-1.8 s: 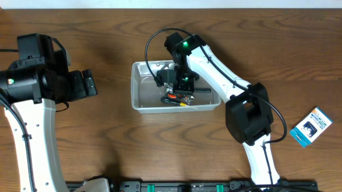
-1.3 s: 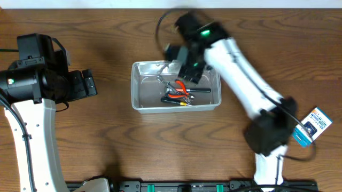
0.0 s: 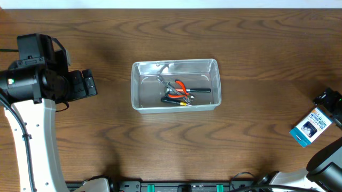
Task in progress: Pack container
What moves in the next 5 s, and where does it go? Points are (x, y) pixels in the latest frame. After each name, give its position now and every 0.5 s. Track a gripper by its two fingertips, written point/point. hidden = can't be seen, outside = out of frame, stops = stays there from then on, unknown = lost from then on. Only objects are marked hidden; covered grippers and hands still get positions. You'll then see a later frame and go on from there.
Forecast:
blue and white box: (311, 127) (311, 127) (311, 127) (311, 127) (311, 127) (307, 123) (299, 94) (230, 43) (167, 73) (155, 83) (155, 83)
red-handled pliers: (181, 91) (181, 91) (181, 91) (181, 91) (181, 91) (181, 91) (181, 91) (181, 91) (194, 92) (197, 92) (197, 92)
robot's left gripper: (59, 93)/(91, 86) (59, 93)/(91, 86) (59, 93)/(91, 86) (59, 93)/(91, 86) (59, 93)/(91, 86) (59, 93)/(91, 86) (59, 93)/(91, 86) (59, 93)/(91, 86) (59, 93)/(91, 86) (59, 93)/(91, 86) (70, 57)/(103, 58)
robot's right gripper: (318, 104)/(340, 124) (306, 112)/(327, 131) (304, 114)/(324, 133) (303, 115)/(324, 133) (306, 116)/(322, 131) (305, 114)/(319, 127) (296, 85)/(312, 96) (216, 29)/(236, 19) (169, 71)/(178, 49) (172, 66)/(181, 47) (248, 18)/(281, 12)

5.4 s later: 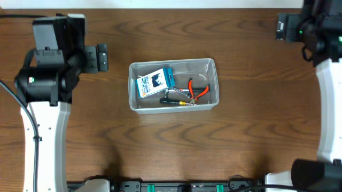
robot's left gripper: (66, 49)/(100, 51) (52, 87)/(93, 87) (55, 128)/(94, 126) (58, 128)/(97, 127) (58, 128)/(97, 127) (58, 128)/(97, 127) (58, 128)/(97, 127) (58, 128)/(97, 127) (58, 128)/(97, 127) (58, 128)/(97, 128) (67, 120)/(102, 118)
robot's right gripper: (281, 22)/(317, 21) (288, 68)/(329, 70) (273, 131)/(311, 132) (272, 132)/(310, 133) (277, 141)/(317, 142) (262, 113)/(299, 110) (248, 110)/(279, 107) (254, 108)/(284, 109) (257, 107)/(287, 110) stops

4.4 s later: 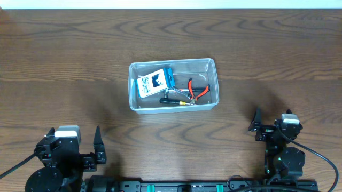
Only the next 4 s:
robot's left gripper: (58, 128)/(97, 127) (63, 128)/(100, 127) (78, 102)/(111, 100) (106, 107)/(134, 114) (113, 108)/(139, 118) (111, 105)/(138, 114) stops

